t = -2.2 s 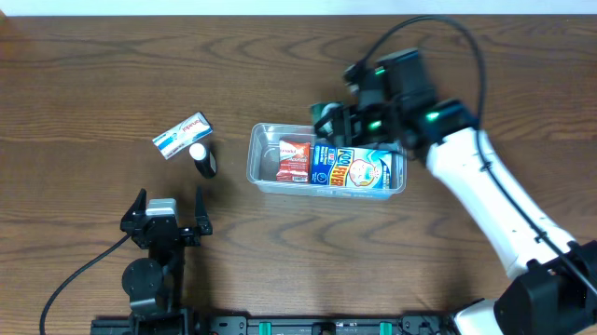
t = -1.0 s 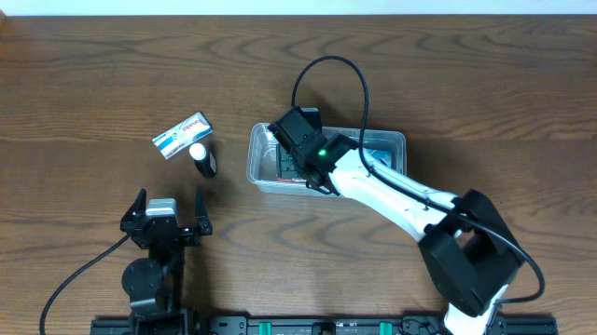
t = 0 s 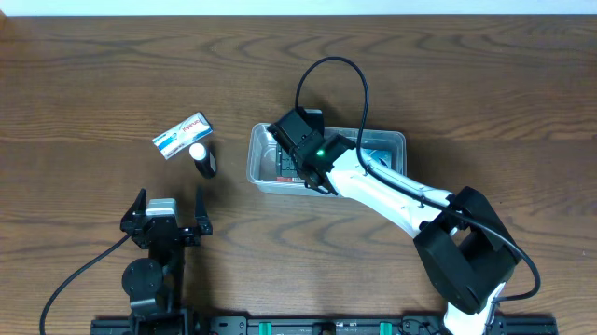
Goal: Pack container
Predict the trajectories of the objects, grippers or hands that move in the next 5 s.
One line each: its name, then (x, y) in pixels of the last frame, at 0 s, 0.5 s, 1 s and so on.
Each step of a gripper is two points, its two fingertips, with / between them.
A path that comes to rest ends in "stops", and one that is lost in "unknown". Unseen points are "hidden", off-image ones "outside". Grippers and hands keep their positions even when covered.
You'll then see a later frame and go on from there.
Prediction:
robot's left gripper: (146, 190)/(197, 190) (146, 190)/(197, 190) (146, 190)/(197, 190) (146, 191)/(197, 190) (146, 190)/(198, 190) (159, 200)/(206, 198) (147, 163)/(196, 158) (147, 146)/(196, 148) (142, 128)/(192, 131) (127, 116)/(175, 110) (140, 112)/(183, 116)
robot's right gripper: (284, 158)/(315, 159) (280, 158)/(311, 159) (274, 143)/(320, 140) (397, 67)/(444, 86) (445, 80)/(490, 105) (443, 81)/(488, 106) (498, 84)/(542, 113) (557, 95)/(594, 131) (527, 92)/(572, 109) stops

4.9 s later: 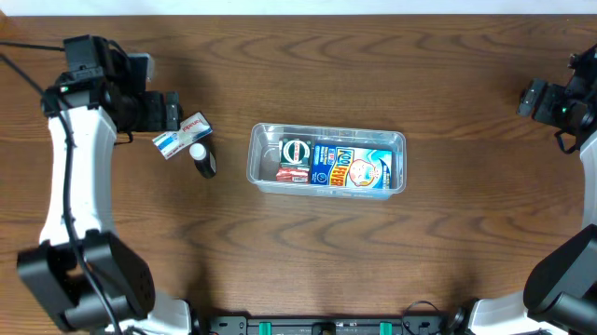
white and blue Panadol box: (182, 135) (182, 135) (182, 135) (183, 135) (183, 136) (184, 136) (182, 133) (193, 113) (256, 100) (324, 129) (356, 149)
robot's left gripper: (136, 109)/(181, 111) (145, 110)/(186, 122) (155, 122)/(192, 133) (157, 124)/(193, 136) (161, 129)/(196, 140) (169, 137)/(190, 142) (173, 138)/(186, 140) (166, 111)/(181, 115) (245, 102)/(257, 114) (317, 132)/(321, 150) (351, 141)/(353, 158)

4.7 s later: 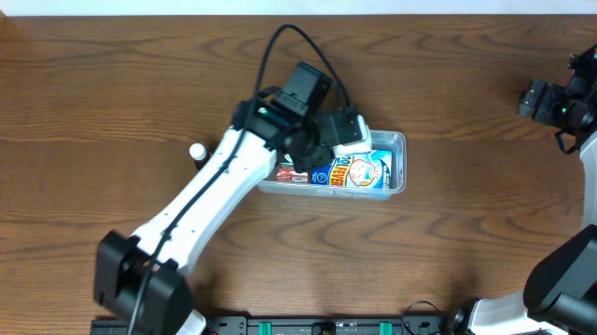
white and blue Panadol box: (340, 140) (366, 154) (364, 158) (362, 161) stops
robot's left gripper: (329, 136)/(333, 153) (359, 145)/(360, 162) (357, 149)/(358, 165) (355, 155)/(356, 170) (356, 152)/(356, 172) (359, 143)/(362, 166) (330, 95)/(352, 136) (201, 87)/(250, 106) (168, 113)/(215, 103) (173, 149)/(216, 135) (175, 156)/(212, 143)

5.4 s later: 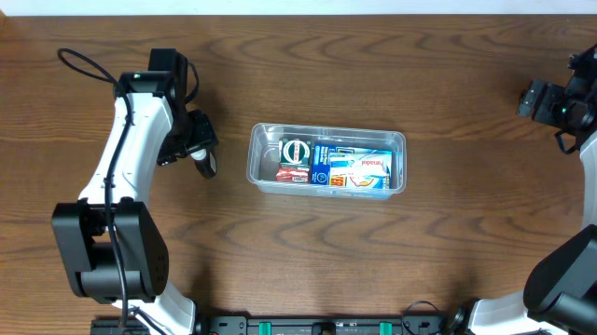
small dark bottle with white cap: (203, 160) (203, 160) (203, 160) (204, 160) (214, 143) (229, 130) (263, 140) (265, 150) (264, 146) (267, 147) (269, 152)
robot's left gripper: (179, 153)/(209, 142) (189, 149)/(219, 141) (193, 151)/(217, 145) (196, 149)/(209, 146) (196, 147)/(207, 145) (215, 123)/(227, 122) (253, 131)/(264, 133) (259, 137)/(269, 139) (258, 135)/(268, 136) (264, 133)/(275, 135) (266, 139)/(277, 140)

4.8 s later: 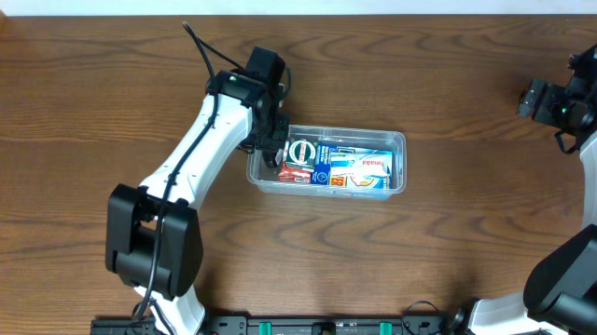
robot's left gripper: (268, 138)/(279, 140) (260, 137)/(284, 141) (265, 129)/(291, 133) (245, 113)/(284, 121) (202, 127)/(259, 138) (188, 178)/(244, 189) (156, 178)/(210, 177) (132, 186)/(184, 177) (137, 188)/(187, 181) (146, 193)/(194, 187) (145, 193)/(194, 187)

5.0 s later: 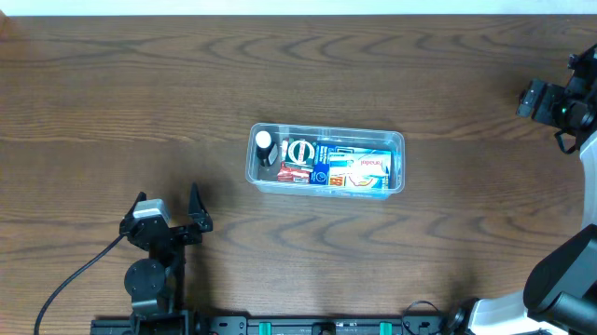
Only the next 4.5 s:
robot's right gripper: (525, 94)/(571, 108) (525, 94)/(571, 108) (525, 94)/(571, 108) (524, 89)/(575, 101) (441, 180)/(490, 178) (444, 166)/(499, 159) (433, 181)/(486, 170) (428, 192)/(479, 181) stops

